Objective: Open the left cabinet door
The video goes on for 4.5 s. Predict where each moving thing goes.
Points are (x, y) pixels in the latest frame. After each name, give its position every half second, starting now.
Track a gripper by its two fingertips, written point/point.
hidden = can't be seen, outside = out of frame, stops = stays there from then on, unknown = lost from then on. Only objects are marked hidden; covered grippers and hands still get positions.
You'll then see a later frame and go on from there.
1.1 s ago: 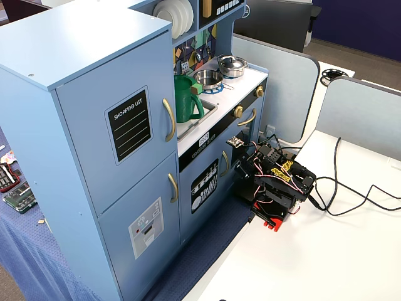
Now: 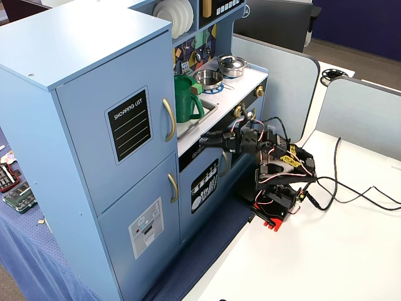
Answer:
blue cabinet door with shopping list: (126, 122) (126, 122) (127, 123) (134, 127) (139, 130) (140, 132) (143, 135) (147, 144) stops
gripper: (200, 140)/(198, 143) (185, 121)/(184, 128) (169, 123)/(168, 132) (179, 136)/(181, 145) (203, 133)/(206, 140) (195, 123)/(195, 124) (185, 145)/(186, 146) (200, 170)/(200, 170) (196, 151)/(196, 151) (221, 167)/(221, 168)

